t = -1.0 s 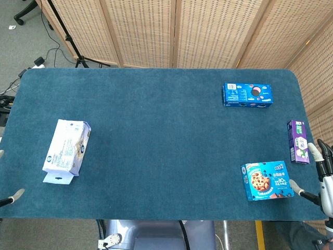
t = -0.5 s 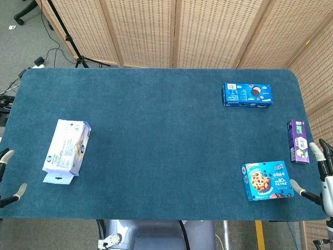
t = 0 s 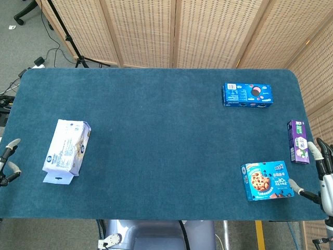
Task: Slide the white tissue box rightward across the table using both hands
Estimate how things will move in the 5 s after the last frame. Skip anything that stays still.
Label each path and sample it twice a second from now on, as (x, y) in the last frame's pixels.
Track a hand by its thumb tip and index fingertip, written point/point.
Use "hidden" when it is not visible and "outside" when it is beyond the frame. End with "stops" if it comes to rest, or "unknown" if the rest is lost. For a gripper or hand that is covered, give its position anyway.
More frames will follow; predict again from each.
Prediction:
white tissue box: (67, 151) (67, 151) (76, 148) (97, 143) (118, 140) (137, 139) (157, 139) (176, 140) (182, 141) stops
left robot hand: (8, 163)/(20, 140) (21, 154)/(30, 134) (44, 149)/(53, 132) (73, 145)/(81, 127) (98, 142)/(107, 124) (118, 140)/(128, 123) (138, 140)/(149, 123) (158, 139)/(168, 124) (161, 137)/(170, 121) (140, 140)/(134, 104) (73, 138)/(57, 97)
right robot hand: (289, 179)/(308, 142) (290, 179)/(310, 141) (291, 178)/(312, 141) (292, 177)/(314, 140) (294, 177)/(317, 139) (294, 176)/(317, 138) (293, 175)/(315, 138) (295, 174)/(318, 136) (295, 174)/(318, 136) (290, 174)/(310, 137) (276, 161)/(261, 137)

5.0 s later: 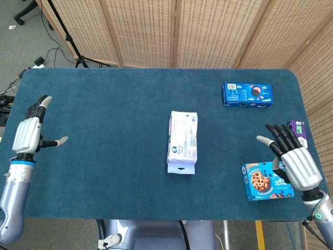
white tissue box: (183, 142) (183, 142) (183, 142) (186, 140) (194, 137) (206, 133) (222, 134) (236, 132) (250, 130) (261, 131) (264, 132)
left robot hand: (68, 137)/(52, 97) (28, 151)/(6, 115) (21, 155)/(0, 121) (23, 155)/(1, 121) (25, 155)/(3, 120) (26, 156)/(5, 121) (27, 157)/(6, 122) (28, 157)/(7, 122) (29, 158)/(8, 122) (31, 158)/(11, 123) (32, 159)/(12, 124)
right robot hand: (275, 160)/(257, 137) (208, 161)/(191, 152) (163, 161)/(151, 155) (162, 155)/(152, 148) (178, 149)/(171, 139) (193, 141)/(188, 130) (208, 138)/(205, 128) (223, 134)/(220, 125) (237, 132)/(234, 123) (247, 134)/(245, 124) (246, 135)/(241, 124)

